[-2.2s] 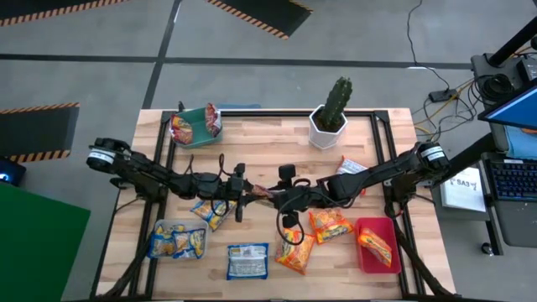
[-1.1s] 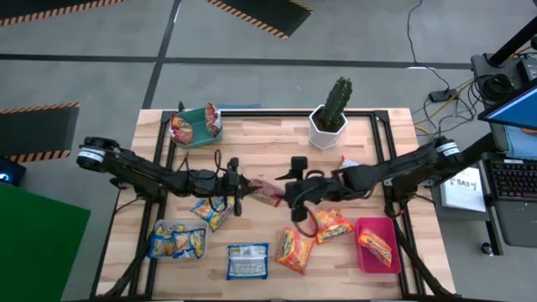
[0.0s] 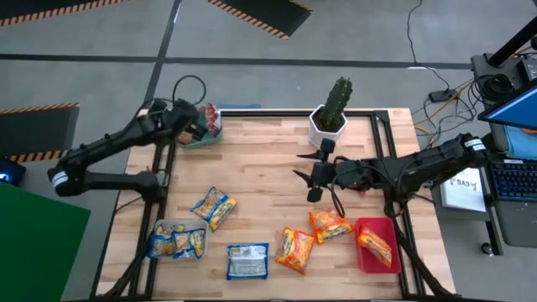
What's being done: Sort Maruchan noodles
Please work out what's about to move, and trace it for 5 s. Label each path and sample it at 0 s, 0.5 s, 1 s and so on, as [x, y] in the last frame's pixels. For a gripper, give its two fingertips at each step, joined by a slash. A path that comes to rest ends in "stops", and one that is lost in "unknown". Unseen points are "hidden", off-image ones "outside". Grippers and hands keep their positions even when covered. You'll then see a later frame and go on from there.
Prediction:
blue and yellow snack packet: [213, 208] [213, 208] [213, 208] [213, 208] [213, 208] [213, 208] [213, 208] [216, 206] [221, 203] [222, 202] [227, 199]
robot's left gripper: [187, 114]/[187, 114] [188, 123]/[188, 123] [188, 121]/[188, 121] [185, 120]/[187, 122] [183, 115]/[190, 120] [216, 149]/[221, 157] [216, 193]/[217, 200] [219, 194]/[219, 196] [234, 186]/[234, 186] [229, 196]/[229, 196] [251, 188]/[251, 188]
robot's right gripper: [293, 169]/[297, 157] [295, 163]/[299, 151] [296, 162]/[300, 150] [296, 162]/[300, 150] [297, 163]/[302, 152] [297, 192]/[299, 182] [297, 200]/[299, 191] [301, 182]/[301, 182] [297, 188]/[297, 188] [294, 192]/[294, 192] [293, 194]/[293, 194]

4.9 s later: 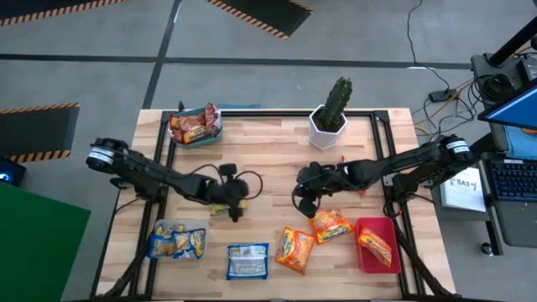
blue and yellow snack packet: [227, 200] [227, 198] [229, 196] [240, 193] [245, 192] stops
robot's left gripper: [247, 188]/[247, 188] [236, 194]/[236, 194] [226, 199]/[226, 199] [248, 193]/[248, 193] [231, 191]/[231, 191] [229, 194]/[229, 194] [232, 200]/[232, 200] [232, 197]/[232, 197] [234, 197]/[234, 197] [237, 199]/[237, 199] [240, 199]/[240, 199]
robot's right gripper: [293, 194]/[293, 194] [295, 196]/[295, 196] [292, 198]/[294, 195] [286, 195]/[291, 187] [270, 190]/[278, 181] [260, 189]/[269, 180] [252, 188]/[260, 178] [252, 187]/[260, 178] [251, 191]/[260, 182] [248, 192]/[255, 184] [249, 190]/[254, 185]

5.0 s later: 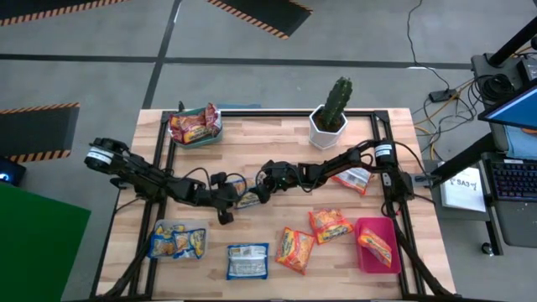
blue and yellow snack packet: [245, 192] [246, 194] [248, 199] [249, 201] [249, 201] [249, 201] [246, 202] [237, 205] [201, 218] [189, 231] [188, 235]
robot's left gripper: [240, 199]/[240, 199] [239, 197]/[239, 197] [243, 188]/[243, 188] [244, 188]/[246, 198] [247, 188]/[249, 201] [247, 193]/[248, 198] [249, 196]/[249, 197] [237, 203]/[237, 203] [194, 212]/[194, 212] [179, 222]/[179, 222] [190, 227]/[190, 228]
robot's right gripper: [249, 190]/[254, 185] [250, 188]/[251, 187] [250, 199]/[250, 199] [252, 198]/[252, 198] [252, 198]/[252, 198] [252, 200]/[253, 196] [262, 198]/[263, 186] [283, 189]/[284, 177] stops

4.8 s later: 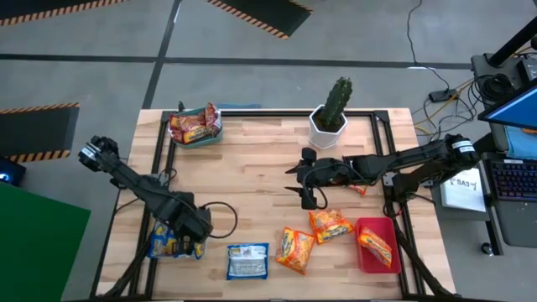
orange noodle packet with white back: [353, 176] [353, 176] [353, 176] [353, 176] [353, 176] [353, 176] [351, 176] [343, 176] [328, 176] [332, 220] [353, 254]
robot's left gripper: [187, 229]/[187, 229] [190, 224]/[190, 229] [187, 222]/[186, 229] [235, 214]/[234, 219] [240, 197]/[239, 199] [242, 195]/[241, 198] stops
robot's right gripper: [285, 187]/[286, 174] [284, 187]/[285, 174] [284, 187]/[285, 174] [299, 205]/[301, 197] [346, 188]/[351, 184] [346, 188]/[356, 178] [346, 189]/[355, 177] [349, 182]/[349, 182] [331, 179]/[332, 179] [334, 224]/[334, 224] [362, 264]/[362, 264]

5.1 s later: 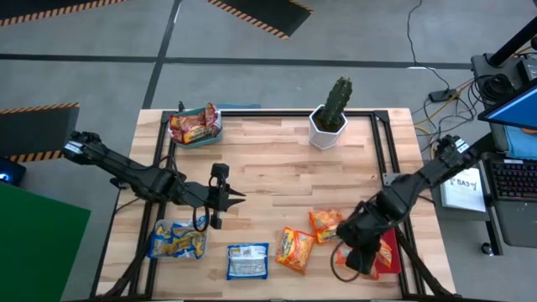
orange noodle packet with white back: [358, 259] [374, 257] [381, 256] stops
orange noodle packet: [331, 225] [331, 225] [331, 225] [331, 225] [331, 225] [331, 225] [331, 225] [329, 223] [304, 207] [297, 202] [297, 202]
orange noodle packet: [375, 247] hidden hidden hidden hidden hidden [376, 236] stops
robot's left gripper: [245, 195]/[245, 198] [245, 195]/[245, 198] [246, 195]/[245, 198] [246, 195]/[246, 198] [246, 195]/[246, 198] [247, 195]/[246, 198] [247, 195]/[247, 198] [247, 195]/[247, 198] [247, 195]/[247, 198] [254, 199]/[254, 202] [272, 197]/[272, 199]
robot's right gripper: [363, 266]/[363, 266] [385, 270]/[385, 270] [391, 249]/[391, 249] [394, 257]/[394, 257] [386, 256]/[386, 256] [391, 257]/[396, 249] [347, 230]/[352, 223] [331, 218]/[331, 218] [293, 192]/[293, 192] [297, 186]/[297, 186] [300, 187]/[301, 186]

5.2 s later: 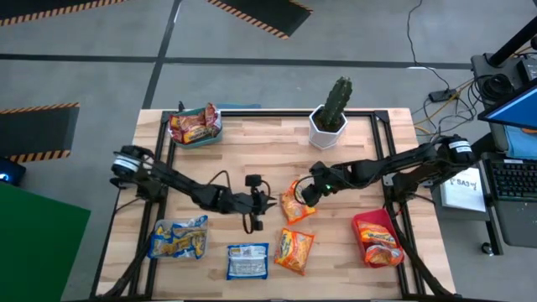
orange noodle packet: [297, 201] [297, 201] [295, 200] [294, 200] [294, 200] [294, 201] [298, 201] [319, 200] [354, 209] [373, 226] [375, 223]
robot's left gripper: [276, 199]/[276, 202] [284, 201]/[284, 203] [284, 198]/[284, 200] [282, 198]/[282, 200] [282, 198]/[282, 200] [282, 198]/[282, 200] [279, 195]/[279, 197] [273, 183]/[273, 185] stops
robot's right gripper: [304, 193]/[308, 190] [306, 201]/[315, 194] [302, 198]/[311, 192] [300, 194]/[308, 189] [292, 198]/[300, 193] [288, 200]/[292, 197] [292, 200]/[292, 200] [313, 198]/[314, 197] [357, 210]/[356, 209] [372, 222]/[371, 221] [374, 216]/[373, 215]

